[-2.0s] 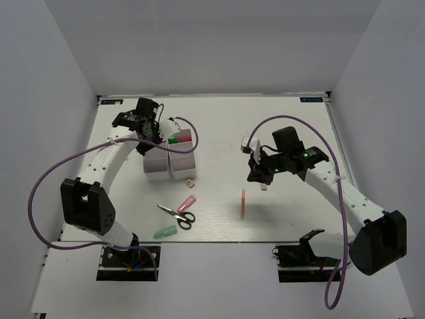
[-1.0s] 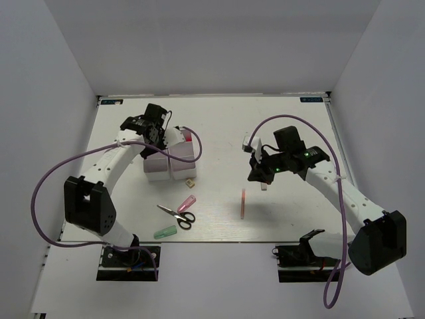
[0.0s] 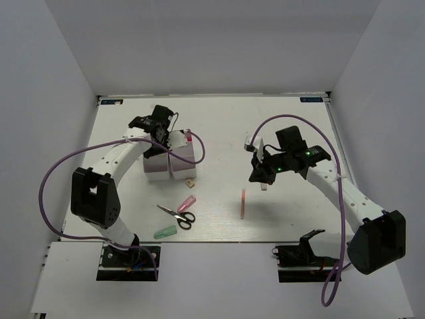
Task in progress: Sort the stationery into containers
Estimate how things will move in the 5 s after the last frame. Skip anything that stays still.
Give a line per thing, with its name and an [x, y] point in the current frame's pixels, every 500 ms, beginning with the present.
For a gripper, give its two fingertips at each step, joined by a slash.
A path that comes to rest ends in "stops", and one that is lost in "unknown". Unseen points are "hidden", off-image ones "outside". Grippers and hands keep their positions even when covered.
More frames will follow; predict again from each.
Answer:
orange pen: [243, 204] [243, 204] [243, 204] [243, 204] [242, 204] [241, 204] [241, 204] [242, 204] [239, 200] [217, 166] [181, 147]
robot's left gripper: [145, 148]/[147, 154] [146, 145]/[149, 153] [136, 171]/[160, 178] [134, 183]/[157, 186] [131, 184]/[154, 186] [131, 184]/[154, 187] [132, 184]/[155, 187] [132, 184]/[155, 187] [132, 184]/[155, 187] [131, 183]/[154, 185] [123, 183]/[147, 183]
robot's right gripper: [249, 179]/[249, 179] [247, 187]/[252, 171] [247, 188]/[260, 179] [244, 192]/[250, 190] [246, 195]/[252, 194] [240, 195]/[246, 193] [238, 194]/[243, 193] [240, 194]/[241, 194] [238, 192]/[238, 192] [219, 157]/[219, 157] [168, 127]/[168, 127]

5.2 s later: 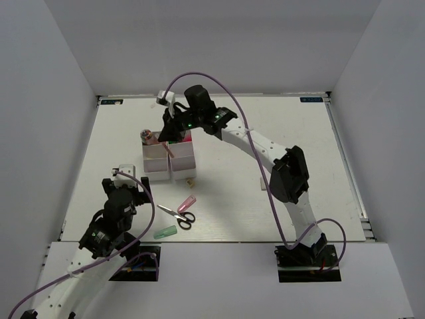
orange pen: [167, 148] [155, 149] [153, 150] [156, 146] [156, 148] [153, 158] stops
robot's left gripper: [122, 183]/[146, 182] [120, 183]/[144, 182] [120, 183]/[144, 181] [120, 183]/[144, 181] [120, 183]/[144, 181] [140, 185]/[140, 185] [152, 196]/[169, 189] [172, 187]/[183, 182] [184, 187]/[196, 182] [189, 186]/[199, 182] [187, 187]/[195, 184]
robot's right gripper: [159, 138]/[159, 138] [145, 139]/[145, 139] [147, 145]/[147, 145] [148, 140]/[148, 140] [152, 145]/[152, 137] [162, 138]/[162, 138] [234, 153]/[235, 152] [253, 170]/[257, 169] [256, 170]/[260, 169] [258, 166]/[262, 166] [260, 165]/[263, 165]

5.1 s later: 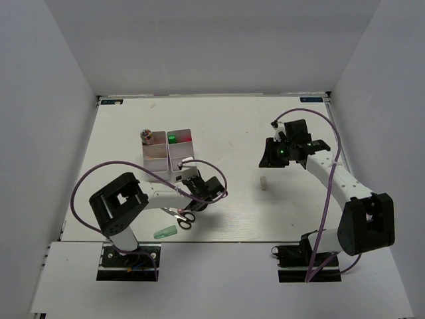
robot's left gripper: [187, 187]/[195, 184] [187, 187]/[195, 184] [189, 185]/[197, 182] [186, 185]/[195, 181] [185, 185]/[194, 180] [187, 183]/[192, 180] [193, 189]/[198, 188] [191, 167]/[196, 165] [181, 151]/[186, 149] [179, 153]/[184, 151] [176, 154]/[181, 152]

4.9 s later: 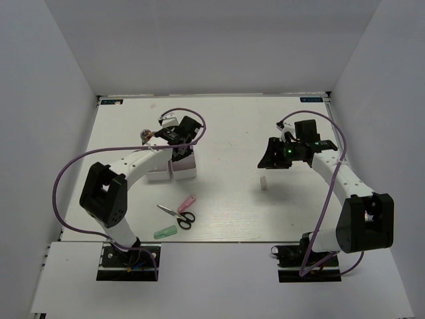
white rectangular eraser: [264, 183] [264, 183] [264, 183] [264, 183] [264, 182] [213, 147] hidden [180, 146] [178, 147] [179, 152] hidden
robot's left gripper: [176, 155]/[181, 153] [178, 147]/[189, 142] [171, 156]/[195, 157] [134, 177]/[158, 180] [130, 183]/[154, 185] [129, 193]/[153, 193] [131, 196]/[155, 194] [132, 196]/[155, 195] [132, 197]/[156, 196] [133, 198]/[156, 197] [155, 201]/[155, 201]
robot's right gripper: [258, 166]/[266, 167] [262, 169]/[270, 170] [268, 182]/[277, 182] [261, 187]/[271, 185] [264, 181]/[264, 181] [210, 144]/[212, 142] [187, 154]/[188, 152] [177, 146]/[177, 144] [177, 147]/[177, 145] [182, 153]/[181, 145] [185, 147]/[185, 147]

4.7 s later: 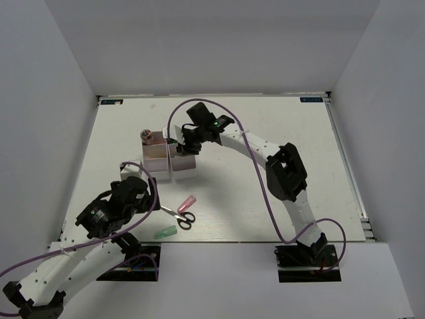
robot's left gripper: [134, 199]/[157, 197] [160, 203]/[169, 202] [184, 209]/[184, 209] [162, 232]/[176, 228] [189, 218]/[197, 218] [198, 215]/[202, 219] [192, 218]/[197, 222] [195, 215]/[200, 219] [192, 218]/[197, 222] stops
robot's right gripper: [182, 154]/[181, 145] [190, 151]/[197, 133] [236, 178]/[240, 174] [242, 170]/[246, 167] [245, 167]/[250, 165] [247, 166]/[252, 164] [250, 164]/[255, 162] [253, 162]/[258, 160] [254, 161]/[259, 160] [256, 160]/[261, 159] [258, 159]/[262, 158]

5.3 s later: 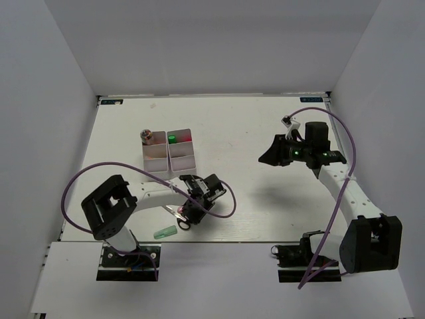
black-handled scissors: [179, 215] [180, 210] [179, 205] [180, 185] [167, 156] [162, 158] [161, 163] [160, 165] [167, 171] stops
robot's left gripper: [191, 220]/[195, 223] [192, 219]/[192, 219] [191, 214]/[191, 214] [190, 183]/[190, 183] [170, 146]/[170, 146] [161, 147]/[161, 147] [158, 152]/[158, 152] [156, 156]/[158, 148] [152, 149]/[153, 146] [153, 182]/[172, 178] [138, 196]/[147, 195]
robot's right gripper: [259, 159]/[264, 158] [261, 158]/[265, 157] [262, 157]/[266, 157] [261, 157]/[266, 157] [262, 156]/[266, 156] [264, 155]/[268, 155] [265, 155]/[269, 154] [265, 154]/[269, 154] [265, 154]/[269, 154] [233, 173]/[231, 163] [212, 197]/[208, 189]

